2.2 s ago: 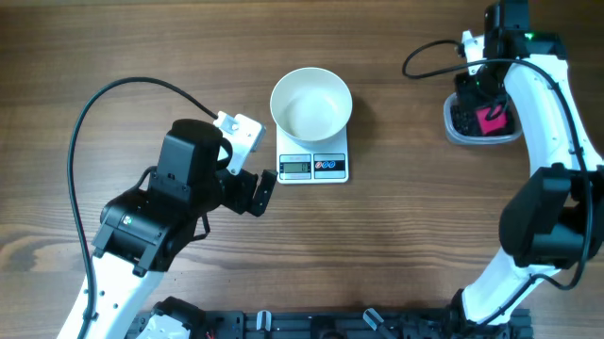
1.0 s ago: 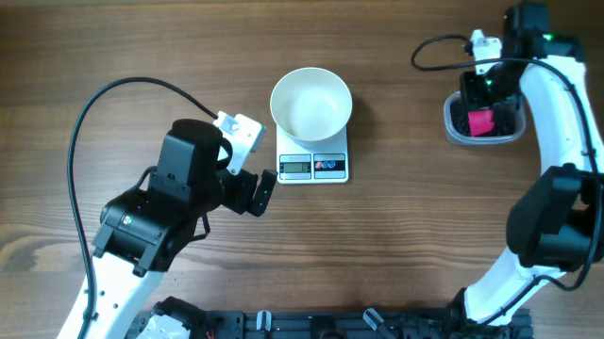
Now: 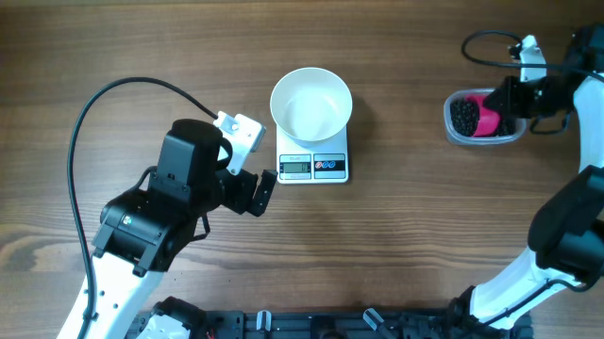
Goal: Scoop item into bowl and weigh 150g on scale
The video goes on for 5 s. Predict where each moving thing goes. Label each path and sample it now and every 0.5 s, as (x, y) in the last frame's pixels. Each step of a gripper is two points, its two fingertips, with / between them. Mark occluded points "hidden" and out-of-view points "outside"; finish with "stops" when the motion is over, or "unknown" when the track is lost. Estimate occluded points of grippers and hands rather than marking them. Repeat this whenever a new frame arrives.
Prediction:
pink measuring scoop: (488, 113) (490, 113) (495, 112) (499, 104) (462, 84) (363, 71) (317, 73) (315, 83) (314, 82) (316, 78) (390, 66)
robot's right gripper: (485, 104)/(485, 104) (499, 104)/(500, 104) (509, 105)/(510, 105) (525, 99)/(525, 99) (514, 86)/(514, 87) (351, 43)/(351, 43) (323, 67)/(323, 67) (319, 82)/(319, 81) (318, 82)/(318, 81) (321, 82)/(322, 82) (406, 54)/(407, 54)

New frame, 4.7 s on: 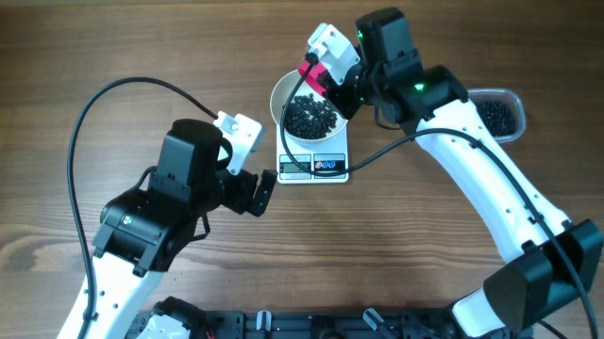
pink measuring scoop: (316, 76) (439, 58) (487, 97) (507, 115) (508, 115) (496, 118) (481, 120) (478, 120) (481, 118) stops
robot's right gripper: (320, 79)/(321, 78) (442, 55)/(443, 55) (503, 79)/(504, 79) (491, 91)/(492, 91) (489, 88)/(490, 88) (474, 100)/(474, 100) (449, 104)/(450, 104) (463, 102)/(464, 102) (475, 103)/(476, 103) (482, 105)/(483, 105) (487, 104)/(487, 104)

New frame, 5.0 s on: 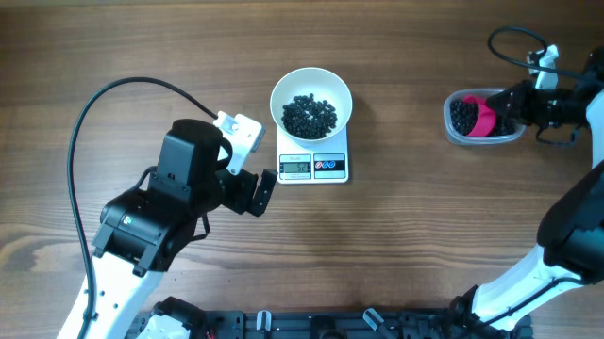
pink measuring scoop: (482, 115) (485, 115) (490, 115) (498, 113) (497, 101) (407, 46) (345, 51) (323, 59) (314, 70) (322, 68) (333, 47)
robot's right gripper: (487, 104)/(487, 104) (496, 105)/(496, 105) (505, 107)/(506, 107) (523, 106)/(523, 106) (525, 96)/(525, 97) (434, 37)/(435, 37) (354, 44)/(354, 44) (343, 61)/(343, 60) (324, 71)/(324, 70) (347, 58)/(347, 57) (356, 29)/(356, 28)

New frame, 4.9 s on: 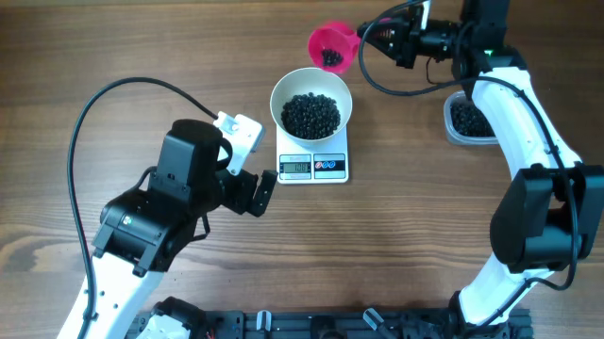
pink measuring scoop: (337, 45) (319, 55) (317, 61) (398, 78) (502, 108) (490, 118) (477, 119) (472, 123) (474, 124) stops
robot's right gripper: (358, 31)/(358, 30) (327, 55)/(327, 54) (323, 67)/(323, 67) (435, 40)/(436, 40) (505, 68)/(506, 68) (471, 95)/(472, 94) (459, 100)/(459, 99) (446, 108)/(447, 108) (459, 107)/(460, 108) (477, 104)/(478, 105) (480, 101)/(480, 101)

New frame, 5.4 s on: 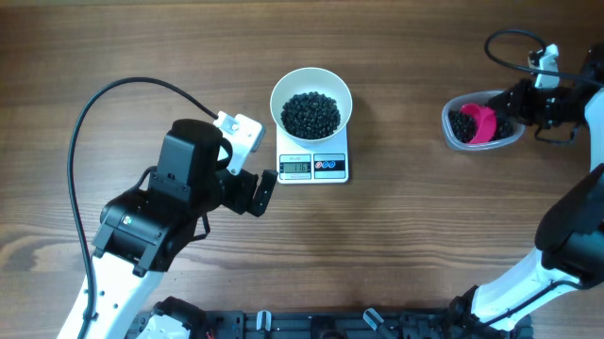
pink measuring scoop: (480, 122) (481, 121) (478, 113) (468, 99) (448, 86) (387, 75) (326, 64) (315, 70) (316, 73) stops
robot's right gripper: (490, 104)/(490, 105) (492, 107)/(492, 107) (502, 109)/(502, 109) (529, 107)/(529, 108) (460, 62)/(460, 63) (357, 38)/(357, 38) (332, 55)/(332, 55) (334, 66)/(334, 65) (326, 69)/(326, 68) (327, 70)/(327, 69) (327, 75)/(327, 74)

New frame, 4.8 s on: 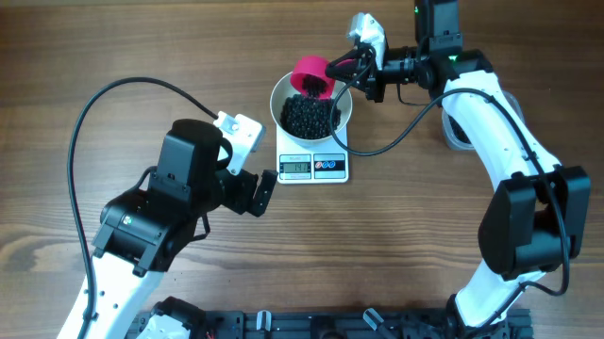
pink measuring scoop: (316, 76) (317, 80) (319, 84) (319, 86) (318, 90) (317, 93) (318, 85) stops

